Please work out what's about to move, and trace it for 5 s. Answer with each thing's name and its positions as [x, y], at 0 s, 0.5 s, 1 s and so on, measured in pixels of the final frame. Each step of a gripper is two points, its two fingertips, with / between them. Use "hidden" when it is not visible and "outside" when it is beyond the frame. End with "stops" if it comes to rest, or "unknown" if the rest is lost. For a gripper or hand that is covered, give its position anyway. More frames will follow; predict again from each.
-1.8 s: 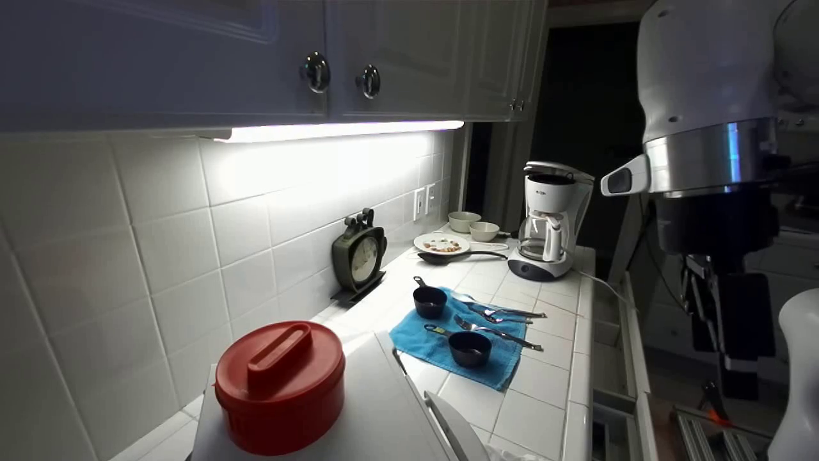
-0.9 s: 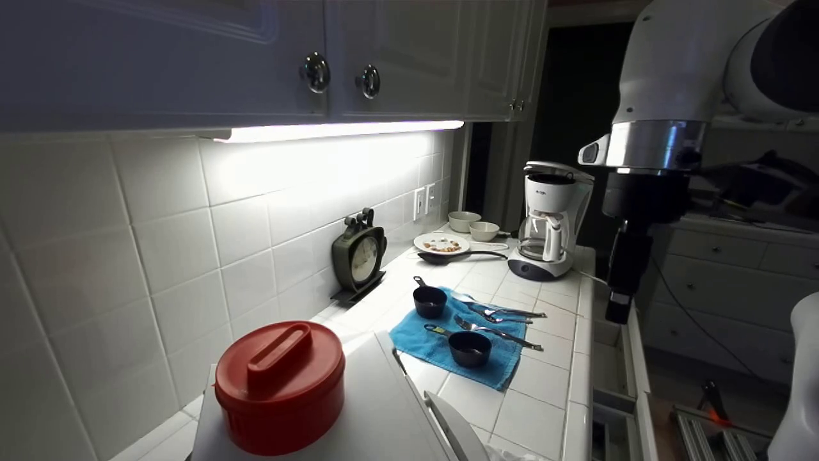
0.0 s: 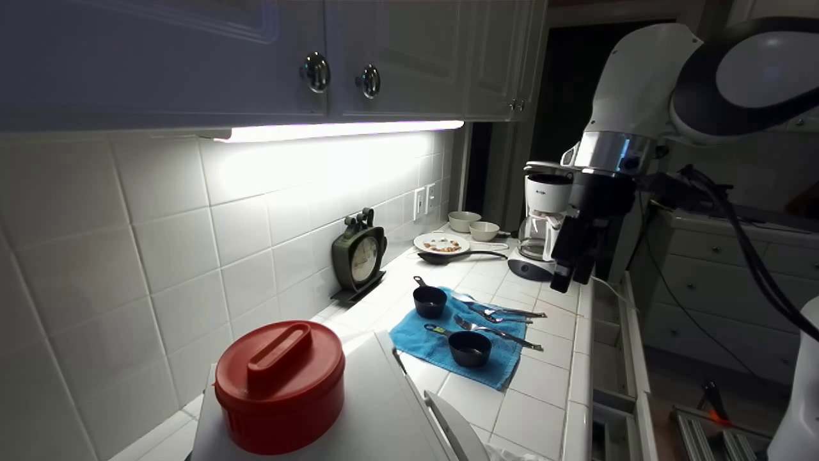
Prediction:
gripper: [578, 281]/[557, 289] [554, 280]/[533, 288] [551, 276]/[530, 284] [533, 270]/[515, 277] [520, 272]/[500, 278] [516, 269]/[496, 276] [498, 273]/[482, 282] [486, 278]/[469, 288] [473, 285]/[456, 297] [463, 288]/[448, 300] [454, 294]/[448, 299]

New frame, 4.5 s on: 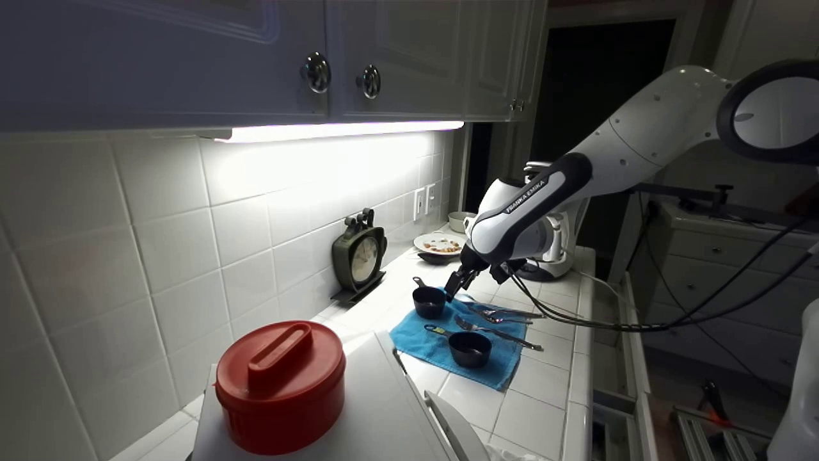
gripper: [464, 288]/[448, 300] [455, 294]/[448, 299] [452, 296]/[451, 297] [452, 295]/[452, 295] [456, 292]/[456, 293] [464, 287]/[463, 288] [468, 286]/[458, 294] [471, 296]/[465, 301] [471, 298]/[471, 299] [480, 290]/[472, 298] [486, 284]/[472, 299]

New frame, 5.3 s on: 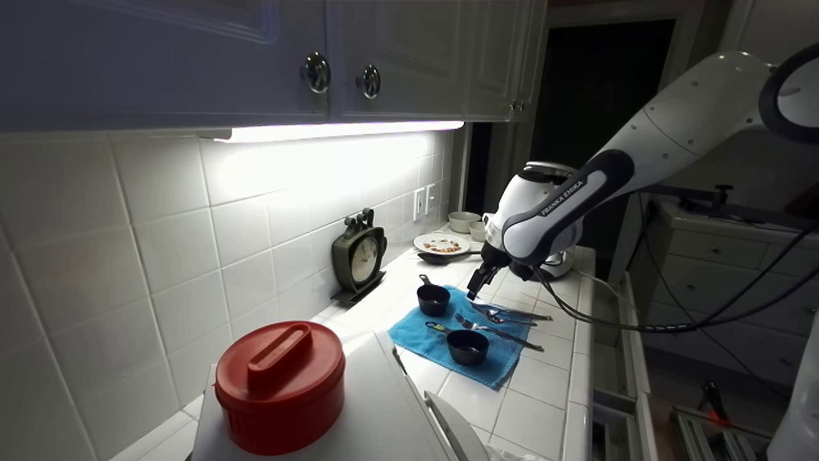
gripper: [486, 282]/[471, 297] [486, 288]/[473, 301] [484, 290]/[471, 302] [480, 294]/[470, 302] [479, 297]/[470, 304] [477, 299]/[471, 305] [478, 298]/[471, 304] [480, 288]/[473, 293] [480, 284]/[473, 289] [484, 296]/[478, 302] [491, 309]/[486, 315]

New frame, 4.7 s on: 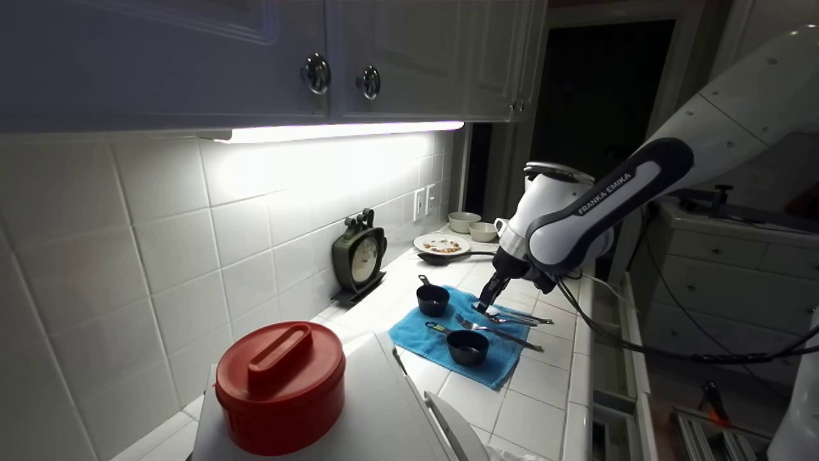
gripper: [487, 303]/[481, 310] [496, 310]/[490, 316] [502, 305]/[492, 315] [501, 299]/[486, 314] [490, 297]/[475, 310] [480, 299]/[463, 312] [475, 300]/[453, 308] [473, 303]/[448, 308] [471, 309]/[447, 313] [466, 313]/[444, 315] [456, 316]/[449, 316]

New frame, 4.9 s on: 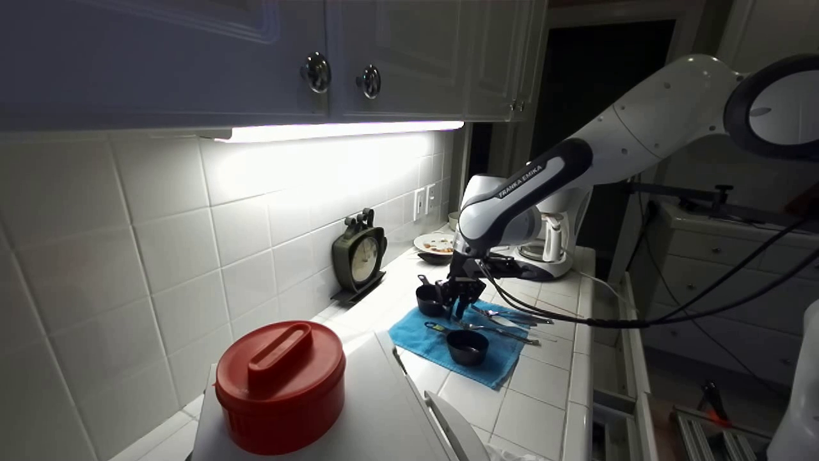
gripper: [459, 316]/[448, 317] [453, 315]/[451, 315] [457, 316]/[449, 317] [457, 316]/[447, 317] [456, 320]/[447, 322] [458, 320]/[447, 322] [460, 318]/[451, 320] [464, 320]/[455, 323] [467, 323]/[460, 326] [467, 326]/[465, 327] [468, 328]/[467, 328]

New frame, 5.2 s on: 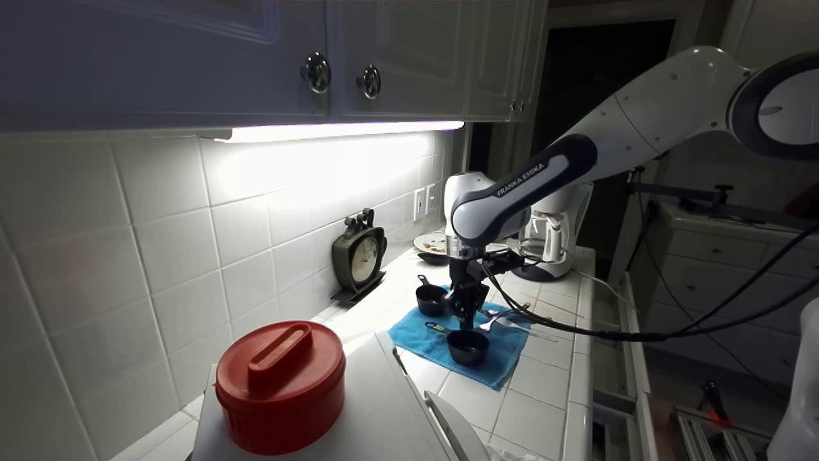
gripper: [470, 327]/[466, 329] [479, 319]/[462, 329] [484, 317]/[466, 329] [488, 318]/[473, 330] [488, 320]/[476, 330] [484, 323]/[480, 326] [485, 321]/[482, 324] [488, 312]/[485, 315] [494, 299]/[491, 302] [501, 301]/[496, 306] [504, 296]/[488, 312]

